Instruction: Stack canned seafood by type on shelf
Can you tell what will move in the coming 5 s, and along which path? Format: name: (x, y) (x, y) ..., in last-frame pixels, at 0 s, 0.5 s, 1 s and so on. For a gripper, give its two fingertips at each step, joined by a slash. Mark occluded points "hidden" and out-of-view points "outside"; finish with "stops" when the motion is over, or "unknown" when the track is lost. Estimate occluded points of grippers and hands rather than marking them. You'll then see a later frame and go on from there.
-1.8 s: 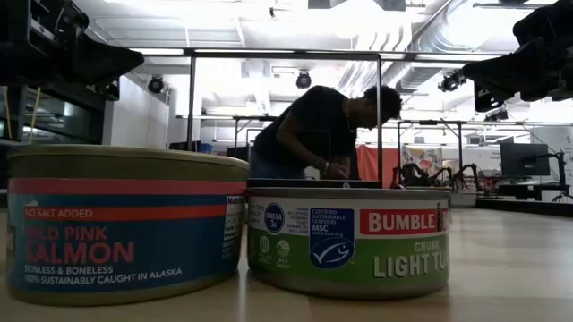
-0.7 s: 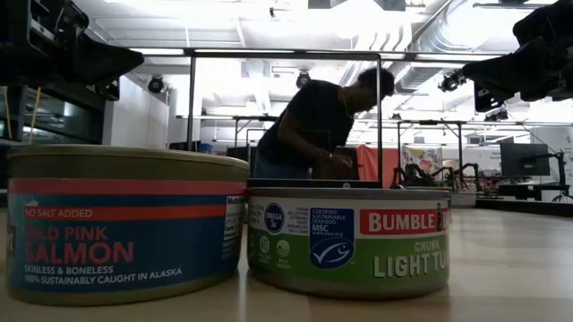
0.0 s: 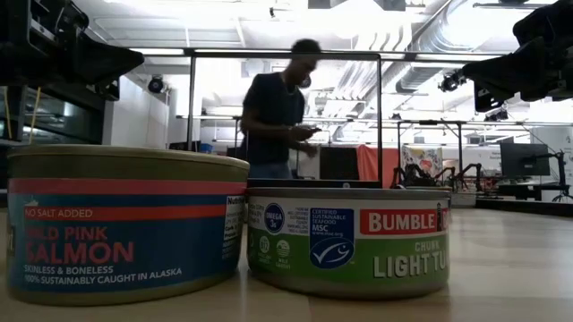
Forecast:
robot's left gripper: (142, 53)/(142, 53) (142, 53)/(142, 52) (142, 53)/(142, 53) (142, 53)/(142, 53) (142, 53)/(142, 53) (142, 53)/(142, 53) (142, 52)/(142, 52) (142, 53)/(142, 53) outside outside outside
robot's right gripper: (464, 73)/(464, 73) (464, 73)/(464, 73) (464, 73)/(464, 73) (464, 73)/(464, 73) (464, 73)/(464, 73) (464, 73)/(464, 73) (464, 73)/(464, 73) (464, 73)/(464, 73) (464, 74)/(464, 74) (449, 55)/(449, 55) (449, 0)/(449, 0)

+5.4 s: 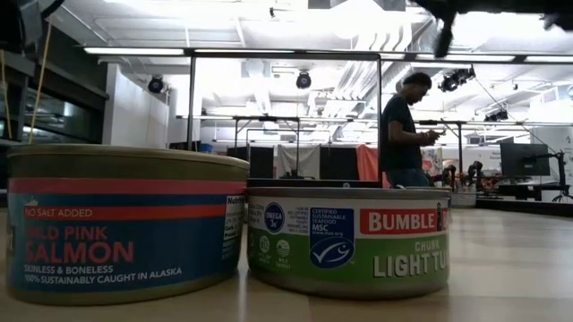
blue and pink salmon can: (127, 224) (127, 224) (127, 224) (124, 224) (115, 224) (110, 200) (104, 168) (124, 173) (143, 174) (141, 174) (149, 175)
robot's left gripper: outside outside outside (30, 45)/(30, 45) (10, 118)/(10, 118) (5, 149)/(5, 149) (21, 190)/(20, 190) outside outside outside outside
robot's right gripper: outside outside outside (263, 145)/(263, 145) (277, 198)/(277, 198) (242, 181)/(242, 181) (160, 84)/(160, 84) outside outside/(176, 3) (187, 87)/(155, 90) (195, 156)/(154, 144)

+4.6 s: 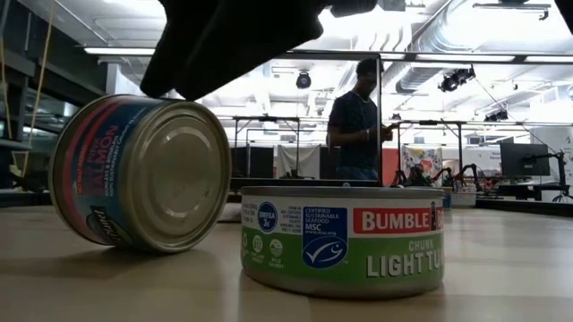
blue and pink salmon can: (141, 174) (151, 175) hidden hidden hidden (331, 138) (314, 159) (310, 164) stops
robot's right gripper: (186, 95)/(153, 95) (197, 168)/(156, 154) outside outside (348, 74)/(351, 74) (327, 133)/(329, 128) (313, 161)/(311, 152) (311, 163)/(310, 150) (307, 164)/(305, 150) (306, 152)/(304, 144) (307, 150)/(305, 140)

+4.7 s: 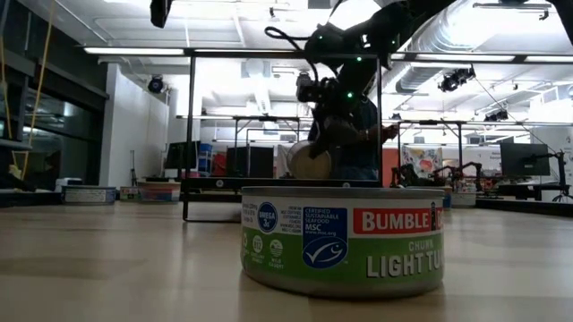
blue and pink salmon can: (309, 161) (310, 163) (311, 164) (312, 167) (312, 172) stops
robot's left gripper: outside outside outside (216, 2)/(216, 2) (216, 2)/(216, 2) (214, 6)/(214, 6) (214, 10)/(214, 10) (232, 19)/(232, 19) (119, 16)/(119, 16) (118, 1)/(118, 1) (266, 72)/(266, 72)
robot's right gripper: (311, 156)/(309, 148) (313, 148)/(311, 139) (311, 159)/(309, 147) (312, 168)/(311, 154) (318, 169)/(318, 155) (329, 123)/(336, 118) (413, 154)/(413, 154) (414, 167)/(414, 167) (438, 107)/(438, 107) (489, 139)/(489, 139) (464, 201)/(464, 201)

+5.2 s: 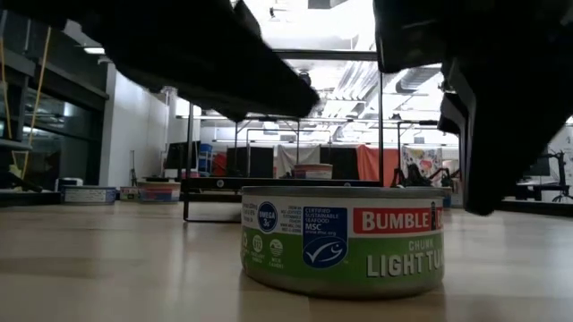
green Bumble Bee tuna can: (342, 241) (323, 214) (304, 187) (297, 176) (307, 171) (312, 171) (312, 172) (312, 171) (353, 148) (496, 74) (431, 128)
robot's left gripper: (313, 84)/(313, 84) (270, 175)/(270, 175) (229, 215)/(229, 215) (229, 235)/(229, 235) (295, 155)/(295, 155) (196, 108)/(196, 108) (148, 43)/(148, 43) (167, 53)/(167, 53) (147, 40)/(147, 40) outside outside
robot's right gripper: (475, 215)/(475, 215) (459, 230)/(459, 230) (381, 152)/(381, 152) (303, 93)/(303, 93) (328, 43)/(328, 43) (371, 27)/(371, 27) outside/(330, 46) (274, 101)/(341, 154) (354, 113)/(371, 131) (559, 68)/(563, 74) (420, 118)/(431, 129)

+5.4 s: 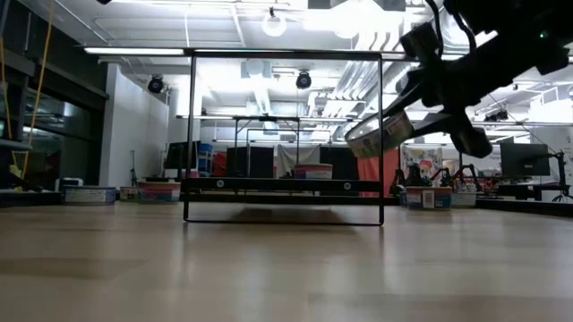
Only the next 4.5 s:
green Bumble Bee tuna can: (379, 134) (356, 150) (323, 152) (320, 163) stops
blue and pink salmon can: (429, 199) (429, 199) (429, 199) (429, 199) (429, 199) (429, 199) (429, 199) (447, 201) (491, 206) (551, 217)
robot's right gripper: (381, 124)/(389, 138) (358, 139)/(367, 154) (325, 126)/(345, 158) (343, 133)/(368, 160) (393, 127)/(410, 136) (448, 125)/(469, 128) (436, 174)/(437, 174) (435, 193)/(435, 193) (488, 197)/(488, 197) outside

